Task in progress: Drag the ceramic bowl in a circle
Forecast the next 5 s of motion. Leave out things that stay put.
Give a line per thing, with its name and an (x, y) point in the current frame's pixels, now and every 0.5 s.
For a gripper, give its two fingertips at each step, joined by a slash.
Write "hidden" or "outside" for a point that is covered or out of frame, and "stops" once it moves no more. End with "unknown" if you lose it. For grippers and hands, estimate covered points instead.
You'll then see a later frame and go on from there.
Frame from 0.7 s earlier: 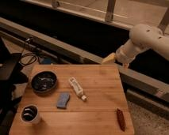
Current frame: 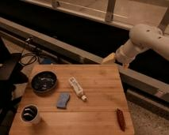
robot's right gripper: (104, 65)/(122, 71) (104, 65)/(122, 71) (104, 65)/(122, 71) (100, 66)/(118, 71) (92, 66)/(111, 71) (81, 67)/(101, 71) (72, 67)/(92, 70) (65, 66)/(84, 68) (56, 67)/(75, 68) (51, 69)/(70, 69) (49, 70)/(68, 70)

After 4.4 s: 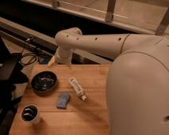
black ceramic bowl: (44, 83) (45, 83) (45, 84) (45, 84) (45, 85) (46, 85) (46, 86) (46, 86) (46, 87) stops
robot's right gripper: (51, 69)/(70, 69) (48, 70)/(67, 69) (46, 72)/(65, 71) (46, 74)/(65, 72) (47, 75)/(65, 74) (46, 80)/(63, 80) (46, 86)/(62, 86) (46, 89)/(60, 90) (51, 90)/(56, 90) (53, 89)/(57, 89) (58, 87)/(63, 88)

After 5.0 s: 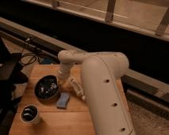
black ceramic bowl: (47, 88) (47, 87) (46, 86) (46, 85) (46, 84) (45, 82) (45, 81) (45, 80) (44, 79) (44, 78) (44, 77)
robot's right gripper: (58, 87)/(63, 88) (64, 86)/(68, 86) (69, 85)/(73, 86) (70, 84)/(74, 84) (68, 82)/(72, 82) (67, 80)/(71, 80) (67, 78)/(71, 78) (67, 78)/(71, 78) (66, 78)/(70, 78) (60, 73)/(64, 73) (52, 75)/(59, 74)

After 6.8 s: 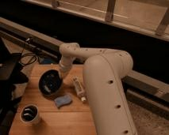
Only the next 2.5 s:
black ceramic bowl: (51, 83) (56, 81) (58, 75) (54, 79) (50, 82) (46, 85)
robot's right gripper: (61, 79)/(62, 79) (67, 78)/(68, 78) (69, 73)/(70, 73) (57, 72)/(58, 72) (49, 76)/(50, 76) (57, 80)/(58, 80)

